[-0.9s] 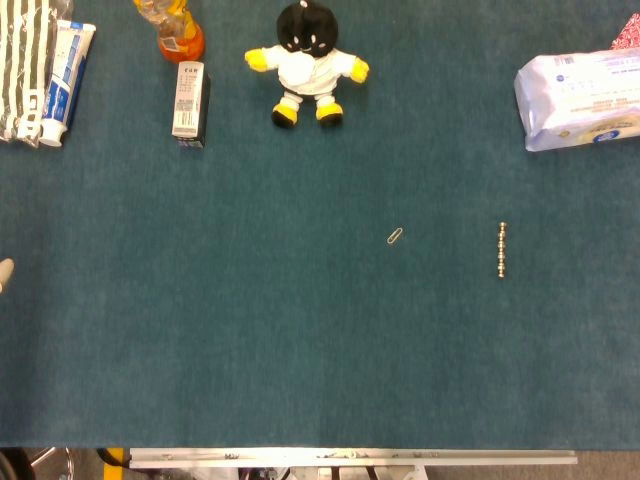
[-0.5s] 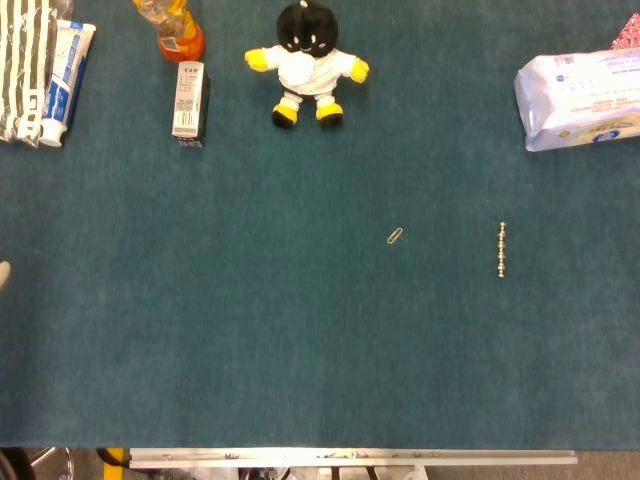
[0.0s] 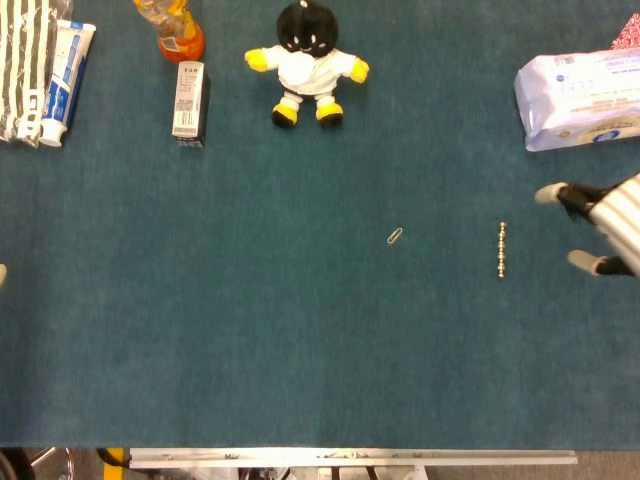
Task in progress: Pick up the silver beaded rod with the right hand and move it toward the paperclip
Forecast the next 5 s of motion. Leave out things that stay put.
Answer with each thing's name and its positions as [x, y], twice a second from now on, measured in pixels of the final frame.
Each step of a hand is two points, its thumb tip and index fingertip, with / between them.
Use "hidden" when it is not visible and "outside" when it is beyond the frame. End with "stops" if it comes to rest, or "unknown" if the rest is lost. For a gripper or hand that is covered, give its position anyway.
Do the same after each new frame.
silver beaded rod: [502, 250] [502, 250] [502, 250] [502, 250] [502, 250] [502, 250] [502, 250] [501, 250] [501, 249] [495, 239] [455, 226]
right robot hand: [571, 256]/[538, 197] [523, 256]/[495, 220] [518, 269]/[493, 244] [519, 274]/[499, 254] [516, 271]/[501, 256] [511, 271]/[498, 259] [506, 272]/[495, 260] [503, 272]/[493, 261] [500, 271]/[494, 263] [493, 261]/[488, 252] [454, 246]/[450, 236]

